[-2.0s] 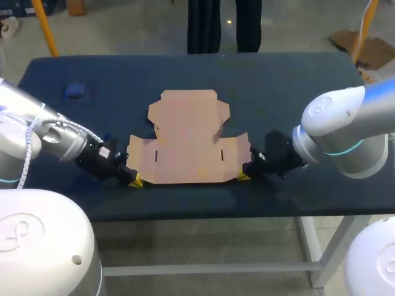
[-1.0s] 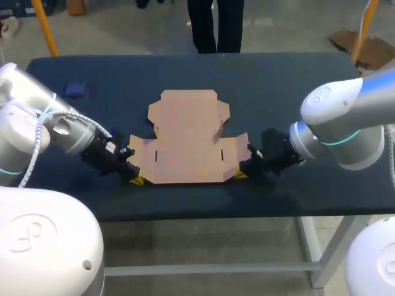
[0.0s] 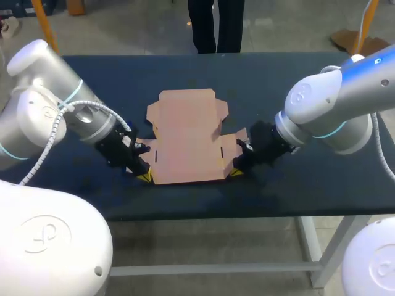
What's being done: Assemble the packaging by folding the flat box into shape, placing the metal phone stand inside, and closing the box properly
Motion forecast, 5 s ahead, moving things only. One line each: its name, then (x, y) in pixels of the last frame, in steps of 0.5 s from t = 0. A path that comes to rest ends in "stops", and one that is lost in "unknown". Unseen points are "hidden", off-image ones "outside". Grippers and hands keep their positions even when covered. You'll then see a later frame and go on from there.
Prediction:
robot's left gripper: (146, 176) (146, 175) (145, 177) (146, 177) (151, 175) (157, 176) (160, 178) (162, 180) (163, 181) (164, 182) (166, 183)
robot's right gripper: (234, 172) (236, 174) (238, 174) (236, 170) (231, 169) (229, 170) (227, 170) (225, 173) (224, 173) (222, 174) (221, 176)

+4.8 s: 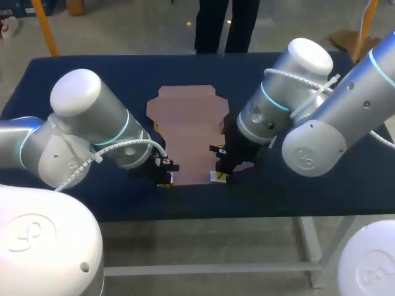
robot's left gripper: (166, 182) (167, 182) (167, 178) (154, 165) (145, 154) (134, 141) (132, 137) (126, 127) (124, 114) (123, 109) (122, 103)
robot's right gripper: (222, 175) (221, 176) (221, 173) (239, 161) (251, 147) (259, 135) (262, 132) (264, 122) (255, 114) (245, 112) (239, 109)

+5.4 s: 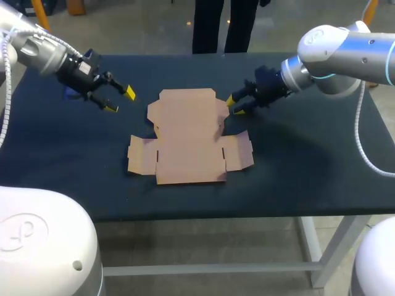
brown cardboard box: (189, 139) (189, 139) (189, 139) (189, 138) (187, 138) (186, 137) (189, 137) (190, 136) (190, 135) (190, 131) (191, 127)
robot's left gripper: (121, 101) (117, 101) (114, 102) (113, 103) (114, 105) (113, 105) (117, 103) (119, 103) (119, 98) (119, 94) (128, 93)
robot's right gripper: (235, 108) (230, 106) (224, 106) (222, 106) (219, 103) (218, 104) (221, 99) (222, 99) (221, 93) (226, 89) (227, 87)

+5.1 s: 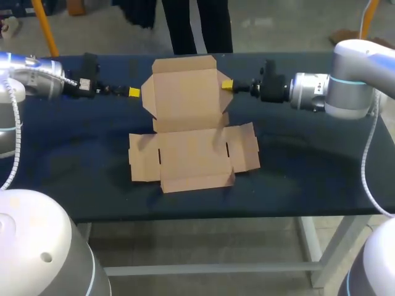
brown cardboard box: (191, 126) (190, 125) (189, 123) (188, 121) (186, 119) (187, 120) (186, 118) (185, 116) (184, 113) stops
robot's left gripper: (130, 92) (138, 91) (138, 90) (138, 90) (144, 88) (148, 87) (155, 87) (163, 87) stops
robot's right gripper: (227, 86) (226, 85) (226, 85) (226, 85) (225, 80) (225, 81) (224, 79) (224, 77) stops

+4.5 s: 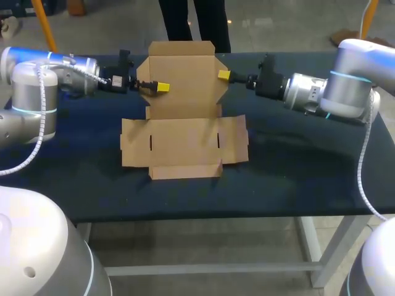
brown cardboard box: (184, 113) (184, 111) (185, 107) (188, 100) (194, 94) (197, 92) (198, 92) (202, 90) (205, 90) (206, 89) (207, 87)
robot's left gripper: (164, 86) (164, 86) (165, 82) (168, 75) (175, 68) (176, 67) (178, 66) (181, 66) (185, 66) stops
robot's right gripper: (223, 75) (224, 76) (233, 75) (249, 82) (259, 94) (263, 98) (255, 99) (251, 117) (249, 137) (245, 143) (245, 144)

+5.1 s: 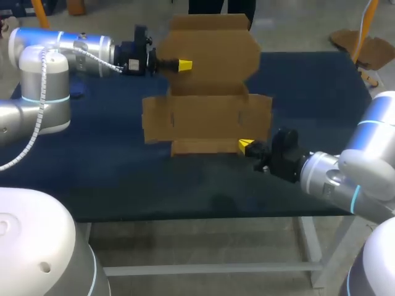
brown cardboard box: (207, 87) (207, 89) (207, 90) (207, 92) (206, 94) (205, 95) stops
robot's left gripper: (186, 64) (185, 65) (184, 66) (183, 70) (182, 71) (182, 74) stops
robot's right gripper: (245, 144) (245, 146) (244, 147) (238, 151) (231, 151) (222, 150) (218, 151) (212, 153) (205, 154) (201, 154) (201, 156)

